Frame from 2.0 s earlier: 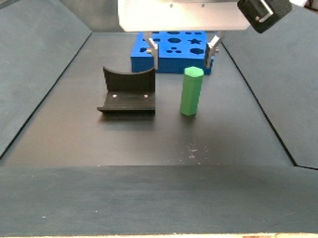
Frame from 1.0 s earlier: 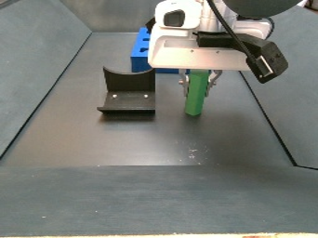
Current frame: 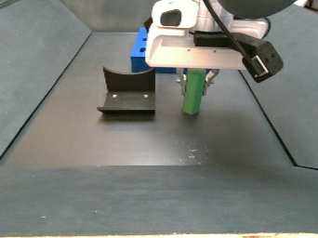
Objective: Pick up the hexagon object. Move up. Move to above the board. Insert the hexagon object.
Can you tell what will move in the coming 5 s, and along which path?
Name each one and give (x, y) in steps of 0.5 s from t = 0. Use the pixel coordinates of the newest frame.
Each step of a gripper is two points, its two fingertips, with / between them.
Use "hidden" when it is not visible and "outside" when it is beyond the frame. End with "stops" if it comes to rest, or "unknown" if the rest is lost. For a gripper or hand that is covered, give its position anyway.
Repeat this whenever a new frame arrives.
green hexagonal peg: (194, 89) (191, 86) (191, 81) (185, 74) (178, 67) (175, 61) (173, 56) (171, 51) (170, 46) (169, 42) (169, 37)
gripper: (186, 92)/(202, 92) (182, 89)/(198, 89) (183, 84)/(199, 84) (175, 76)/(192, 77) (169, 69)/(186, 70) (165, 63)/(183, 64) (163, 58)/(181, 60) (162, 54)/(180, 55) (161, 50)/(179, 51) (160, 46)/(179, 47) (160, 41)/(178, 43)

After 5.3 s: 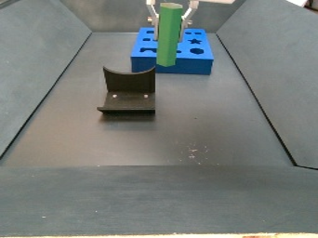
green hexagonal peg: (169, 34) (171, 22) (174, 9) hidden hidden hidden hidden hidden (197, 0) (197, 7) (198, 18)
gripper: (159, 38)/(178, 40) (159, 34)/(179, 36) outside outside outside outside outside outside outside (186, 7)/(201, 6) (191, 23)/(205, 23)

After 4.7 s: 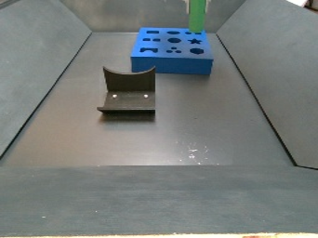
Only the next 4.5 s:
green hexagonal peg: (197, 11) (198, 23) (199, 31) (200, 33) (202, 33) (203, 34) (199, 40) (196, 47) (196, 49) (193, 51)
gripper: (190, 13)/(205, 13) (191, 26)/(205, 26) (192, 34)/(206, 34) (194, 36)/(207, 36) (196, 36)/(210, 36) (196, 37)/(209, 37) (197, 43)/(210, 43) (190, 49)/(203, 49) (189, 51)/(202, 51) (187, 53)/(200, 53)

